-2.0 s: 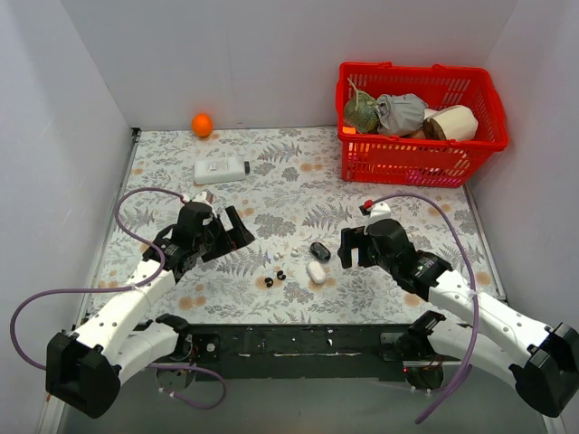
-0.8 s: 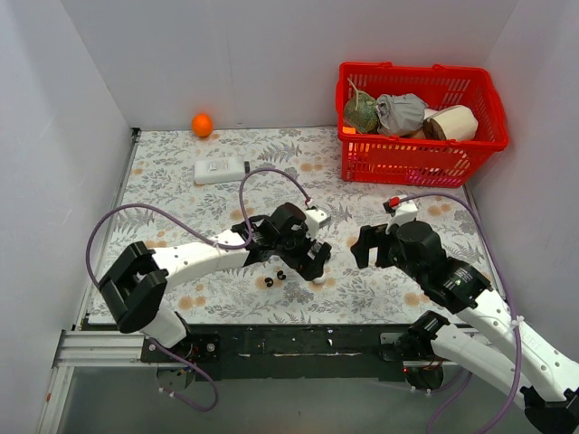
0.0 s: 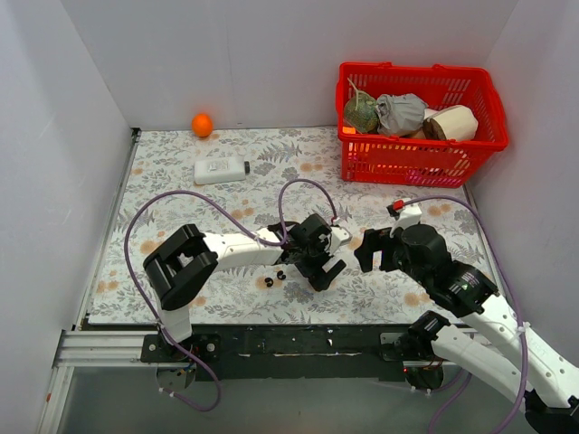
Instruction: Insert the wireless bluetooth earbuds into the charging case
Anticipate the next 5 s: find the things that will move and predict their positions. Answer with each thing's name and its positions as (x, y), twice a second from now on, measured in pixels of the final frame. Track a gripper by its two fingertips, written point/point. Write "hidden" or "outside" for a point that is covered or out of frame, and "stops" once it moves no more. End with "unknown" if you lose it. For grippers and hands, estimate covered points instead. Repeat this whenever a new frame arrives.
white charging case: hidden hidden hidden hidden hidden (301, 259) (294, 267) stops
robot's left gripper: (309, 265)/(327, 287) (305, 262)/(324, 285) (309, 263)/(326, 286) (312, 266)/(325, 284) (310, 257)/(326, 274) (301, 245)/(318, 262) (290, 260)/(303, 282) stops
robot's right gripper: (356, 251)/(385, 243) (357, 251)/(387, 244) (359, 251)/(389, 243) (360, 252)/(390, 245) (359, 248)/(389, 241) (345, 235)/(375, 227) (307, 248)/(330, 234) (293, 264)/(313, 247) (292, 263)/(313, 247) (291, 264)/(311, 249) (293, 260)/(314, 245)

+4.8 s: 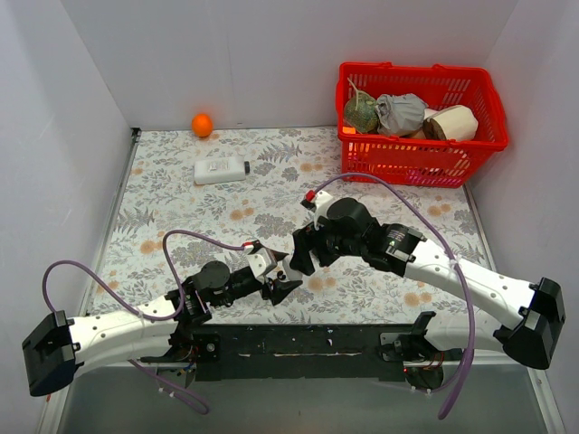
white charging case: (291, 269) (291, 267) (290, 267) (290, 267) (291, 267) (292, 266) (293, 264) (299, 258) (308, 252) (300, 260) (299, 261)
robot's left gripper: (290, 257)/(302, 280) (288, 255)/(301, 278) (288, 255)/(301, 278) (287, 256)/(301, 278) (287, 255)/(300, 278) (287, 255)/(301, 277) (289, 250)/(305, 274) (286, 247)/(308, 274) (296, 263)/(305, 290) (301, 260)/(304, 282) (303, 263)/(305, 278)
robot's right gripper: (291, 263)/(312, 247) (296, 258)/(317, 243) (290, 266)/(310, 250) (293, 262)/(311, 249) (294, 260)/(306, 250) (295, 260)/(300, 256) (302, 255)/(302, 255) (305, 249)/(305, 249) (312, 240)/(312, 240) (303, 246)/(303, 246) (300, 250)/(300, 250)

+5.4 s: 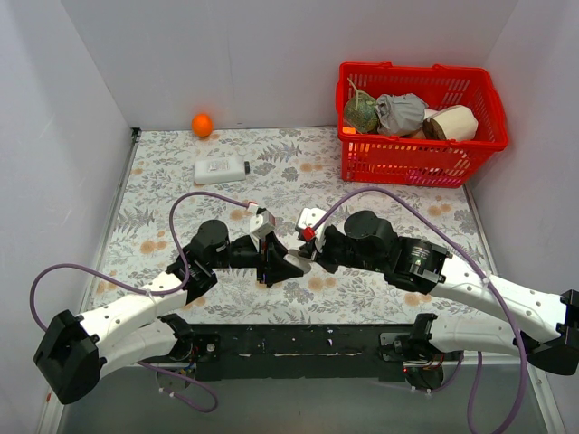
white charging case: (298, 261) (284, 259) (271, 258) (263, 256) (260, 254) (260, 254) (260, 254) (260, 254) (259, 253) stops
robot's left gripper: (303, 265)/(304, 273) (296, 266)/(298, 274) (275, 260)/(279, 266) (267, 258)/(271, 263) (266, 257)/(270, 262) (265, 258)/(270, 262) (265, 258)/(270, 262) (265, 257)/(269, 262) stops
robot's right gripper: (299, 250)/(299, 250) (294, 255)/(306, 233) (312, 264)/(322, 255) (299, 259)/(308, 253) (296, 250)/(303, 246) (296, 252)/(305, 247) (295, 249)/(304, 243) (300, 253)/(301, 252) (297, 258)/(297, 258) (286, 260)/(290, 257) (276, 246)/(278, 245)

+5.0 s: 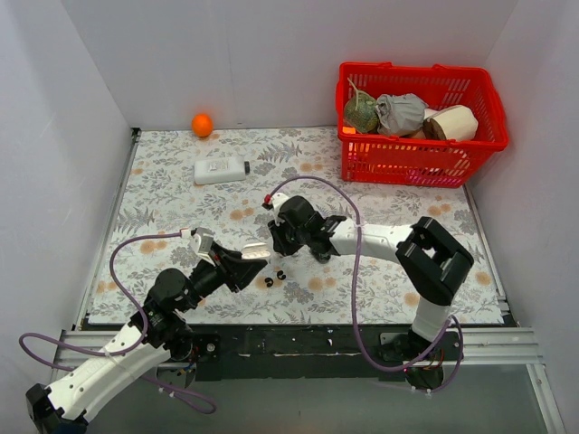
white charging case: (255, 252) (255, 252) (254, 252) (254, 252) (254, 252) (254, 252) (254, 252) (254, 252) (254, 252) (258, 247) (276, 235)
white earbud: (278, 257) (278, 257) (277, 257) (276, 258) (275, 259) (274, 259) hidden hidden hidden (291, 238) (292, 227)
robot's left gripper: (261, 255)/(266, 259) (260, 255)/(265, 259) (260, 255)/(265, 259) (260, 255)/(265, 259) (260, 255)/(264, 259) (260, 255)/(264, 259) (260, 255)/(264, 259) (259, 256)/(264, 260) (259, 255)/(264, 259) (261, 249)/(266, 253) (285, 234)/(289, 242)
robot's right gripper: (275, 247)/(278, 245) (286, 246)/(286, 246) (281, 253)/(281, 253) (280, 262)/(280, 262) (278, 252)/(283, 248) (274, 258)/(282, 252) (270, 263)/(278, 256) (274, 261)/(274, 261) (285, 253)/(285, 253) (296, 232)/(296, 232) (298, 226)/(298, 226)

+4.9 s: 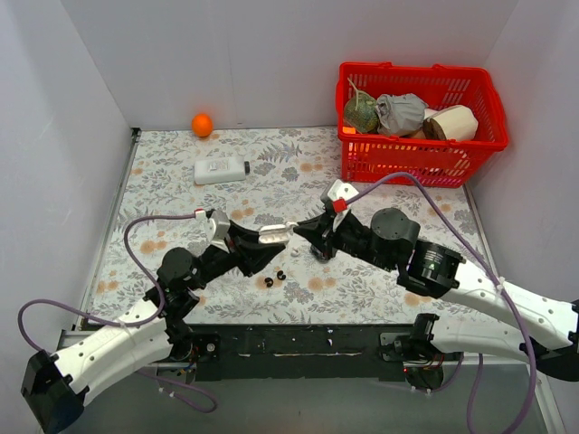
white charging case: (274, 235) (285, 236) (288, 239) (288, 239) (288, 238) (288, 237) (288, 235) (287, 232) (281, 236) (267, 245) (265, 247)
white earbud: (291, 225) (296, 235) (297, 240) (296, 240) (297, 239) (297, 238) (296, 237) (295, 235) (289, 239) (274, 248) (272, 249)
robot's left gripper: (280, 237)/(284, 243) (294, 238)/(296, 247) (296, 241)/(298, 250) (296, 242)/(298, 251) (296, 241)/(298, 250) (296, 240)/(298, 249) (296, 238)/(298, 247) (294, 232)/(297, 241) (294, 235)/(296, 244) (272, 247)/(275, 255) (272, 249)/(276, 258)
robot's right gripper: (296, 224)/(296, 224) (300, 233)/(300, 233) (302, 238)/(302, 238) (301, 238)/(301, 238) (302, 238)/(303, 235) (301, 238)/(304, 234) (299, 238)/(302, 232) (298, 242)/(305, 230) (318, 213)/(320, 211) (317, 246)/(321, 243) (301, 251)/(305, 249)

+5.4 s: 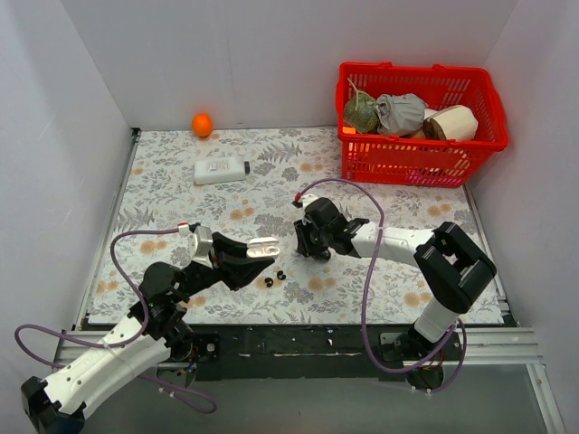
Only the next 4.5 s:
white charging case: (263, 248) (262, 249) (262, 250) (262, 250) (262, 250) (262, 250) (264, 251) (267, 251) (271, 251) (278, 253)
white earbud: (271, 250) (270, 251) (270, 252) (270, 252) (270, 253) (270, 253) (271, 253) (275, 253) (278, 253) (285, 255)
white earbud: (295, 252) (295, 252) (295, 252) hidden hidden hidden hidden hidden (308, 257) (300, 260)
robot's left gripper: (270, 249)/(274, 257) (270, 250)/(273, 258) (270, 251)/(273, 259) (269, 251)/(272, 259) (269, 251)/(272, 259) (269, 251)/(272, 259) (269, 252)/(272, 260) (267, 251)/(271, 259) (271, 251)/(274, 259) (288, 251)/(290, 260)
robot's right gripper: (299, 249)/(305, 247) (298, 251)/(306, 247) (295, 248)/(304, 244) (296, 250)/(306, 245) (296, 250)/(306, 246) (289, 250)/(299, 246) (293, 249)/(296, 248) (297, 245)/(300, 244) (300, 248)/(301, 244) (299, 270)/(299, 266)

